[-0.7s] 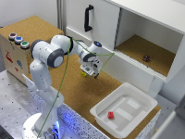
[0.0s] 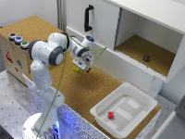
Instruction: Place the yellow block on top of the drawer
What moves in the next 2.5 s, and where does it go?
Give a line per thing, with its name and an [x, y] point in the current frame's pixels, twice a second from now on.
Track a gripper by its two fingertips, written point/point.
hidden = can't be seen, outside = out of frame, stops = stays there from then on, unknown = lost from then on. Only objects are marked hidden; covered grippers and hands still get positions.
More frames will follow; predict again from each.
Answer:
gripper: [80, 66]/[80, 66] [77, 60]/[77, 60] [76, 61]/[73, 59] [78, 65]/[69, 61] [80, 66]/[71, 63] [77, 67]/[72, 64]

